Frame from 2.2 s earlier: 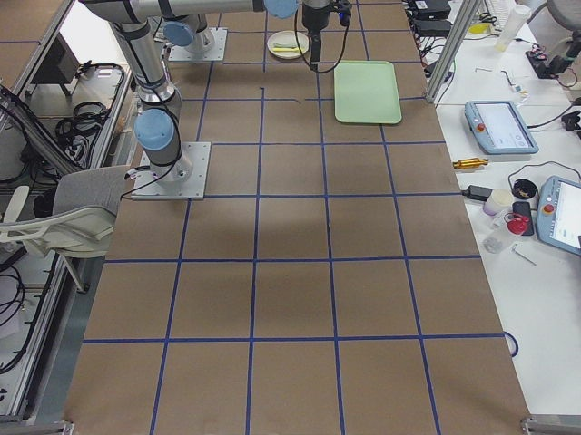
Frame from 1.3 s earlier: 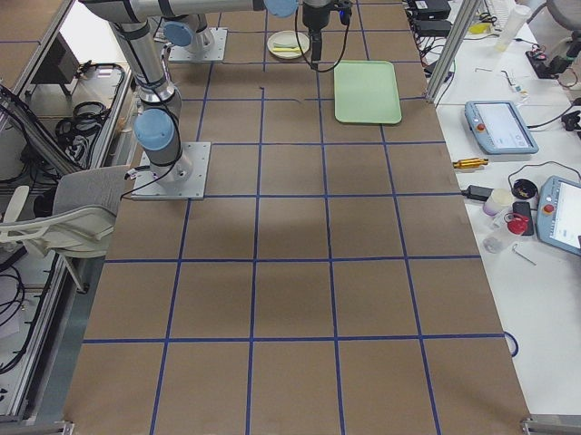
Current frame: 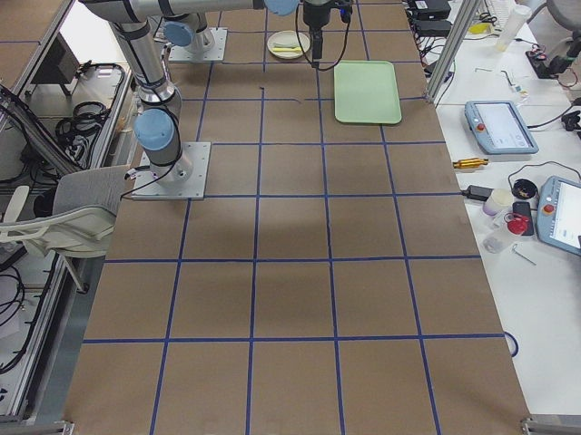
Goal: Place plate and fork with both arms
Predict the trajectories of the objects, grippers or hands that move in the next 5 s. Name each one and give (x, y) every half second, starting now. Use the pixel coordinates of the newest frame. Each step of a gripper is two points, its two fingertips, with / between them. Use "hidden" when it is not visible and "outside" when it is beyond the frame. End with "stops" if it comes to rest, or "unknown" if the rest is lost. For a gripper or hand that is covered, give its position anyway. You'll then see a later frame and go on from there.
white round plate: (288, 44) (288, 44) (288, 44) (288, 44) (288, 44) (290, 46) (292, 47) (310, 55) (337, 66) (364, 78) (371, 84)
yellow plastic fork: (287, 49) (287, 49) (287, 49) (287, 49) (287, 49) (289, 50) (291, 52) (309, 60) (336, 72) (363, 83) (370, 89)
pale green spoon: (285, 44) (285, 44) (285, 44) (285, 44) (285, 44) (287, 46) (288, 47) (306, 56) (332, 67) (359, 79) (365, 85)
right gripper: outside outside outside outside (294, 32)/(294, 28) (294, 34)/(294, 30) (293, 36)/(293, 33) (310, 44)/(310, 41) (335, 55)/(335, 52) (361, 66)/(361, 64) (369, 65)/(369, 61)

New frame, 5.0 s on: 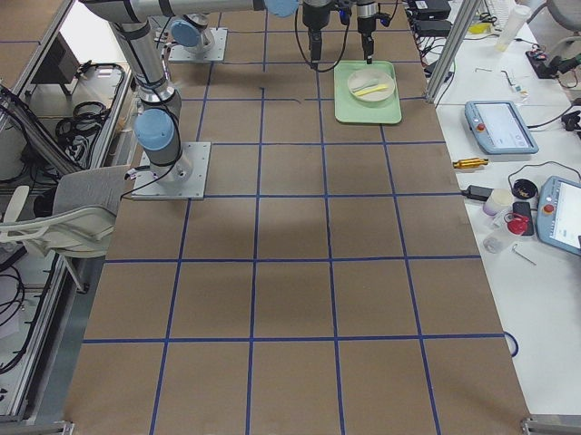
left gripper: (314, 70)/(314, 66) (314, 70)/(314, 66) (320, 69)/(320, 66) (341, 68)/(341, 64) (361, 71)/(361, 67) (375, 86)/(375, 82) (380, 95)/(380, 90) (378, 96)/(377, 91) (376, 95)/(375, 90) (373, 95)/(371, 90) (371, 94)/(369, 90)

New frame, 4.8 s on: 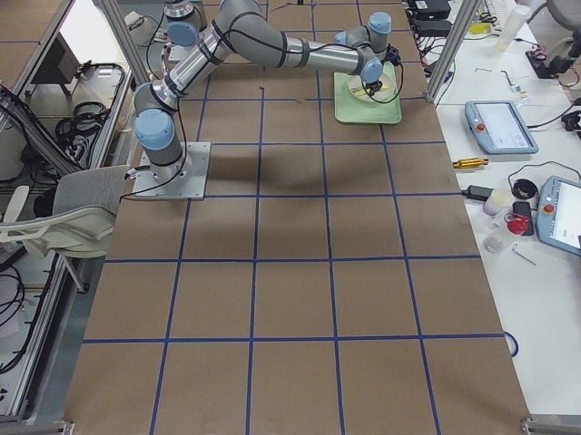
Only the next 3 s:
yellow plastic fork: (370, 90) (371, 90) (372, 92) (373, 99) (372, 104) (369, 108) (366, 112)
left gripper: (371, 94)/(369, 90) (370, 94)/(368, 90) (369, 95)/(368, 92) (370, 102)/(370, 99) (363, 99)/(363, 96) (349, 88)/(349, 85) (335, 77)/(335, 74)

